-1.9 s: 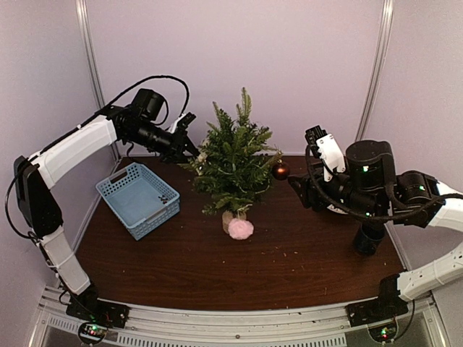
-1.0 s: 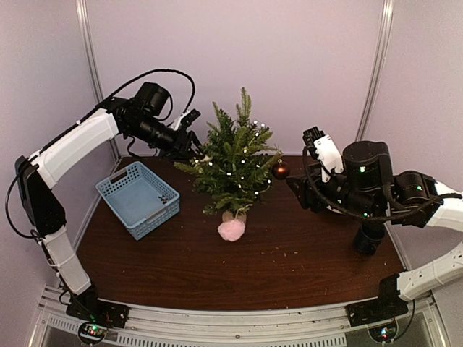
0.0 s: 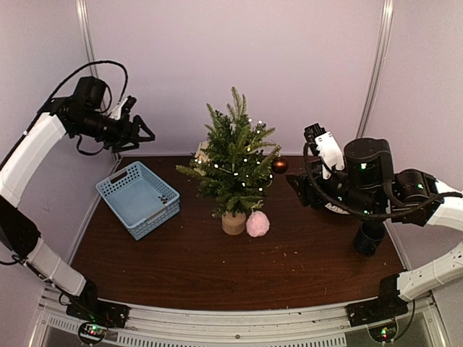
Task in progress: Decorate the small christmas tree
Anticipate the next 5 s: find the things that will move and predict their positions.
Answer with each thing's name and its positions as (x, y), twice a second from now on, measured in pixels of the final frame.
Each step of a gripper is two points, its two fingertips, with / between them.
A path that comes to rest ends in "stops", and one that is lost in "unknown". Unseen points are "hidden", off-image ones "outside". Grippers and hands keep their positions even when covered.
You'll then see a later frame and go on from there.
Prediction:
red berry sprig: (163, 199) (163, 199) (163, 199) (164, 199) (164, 198) (163, 198) (157, 187) (155, 170) (160, 152) (173, 146) (185, 138)
pink pom-pom ornament: (258, 224) (250, 227) (245, 229) (243, 229) (244, 229) (244, 229) (246, 229) (253, 227) (253, 226) (246, 228) (244, 228)
robot's left gripper: (141, 147)/(156, 139) (138, 191)/(148, 190) (152, 198)/(159, 199) (160, 194)/(165, 194) (161, 198)/(166, 199) (159, 200)/(162, 201) (154, 195)/(154, 195) (147, 171)/(147, 171) (157, 152)/(158, 152) (171, 147)/(171, 147) (183, 139)/(183, 139)
robot's right gripper: (288, 177)/(310, 165) (296, 165)/(319, 156) (297, 166)/(320, 157) (299, 164)/(322, 155) (300, 164)/(324, 155) (301, 164)/(324, 156) (296, 162)/(320, 152) (271, 157)/(293, 143) (216, 153)/(237, 133) (171, 162)/(192, 141) (180, 147)/(200, 133)

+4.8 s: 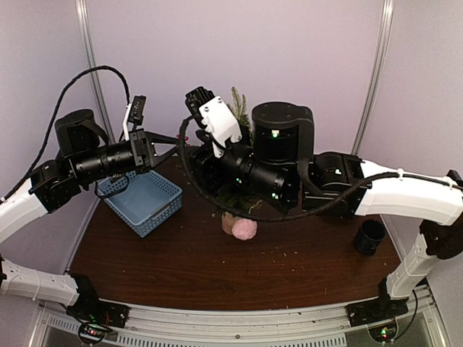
red berry sprig: (184, 140) (187, 133) (189, 130) (200, 126) (217, 119) (262, 93) (252, 119) (239, 133) (234, 134) (235, 137) (235, 138)
pink pom-pom ornament: (244, 228) (244, 228) (246, 227) (247, 227) (245, 228) (253, 226) (250, 227) (252, 227) (251, 227) (249, 228) (248, 228)
robot's left gripper: (182, 143)/(182, 143) (185, 135)/(185, 135) (187, 132)/(187, 132) (190, 131)/(190, 131) (188, 139)/(194, 129) (175, 149)/(189, 140) (173, 154)/(191, 145) (172, 155)/(190, 149) (169, 157)/(188, 151) (167, 152)/(186, 147) (166, 152)/(185, 146)
robot's right gripper: (177, 149)/(198, 134) (189, 141)/(199, 135) (188, 141)/(203, 132) (193, 137)/(197, 136) (204, 132)/(205, 132) (270, 102)/(271, 101) (259, 131)/(260, 131) (247, 138)/(248, 138) (241, 138)/(242, 138) (240, 145)/(242, 145) (238, 148)/(250, 145)

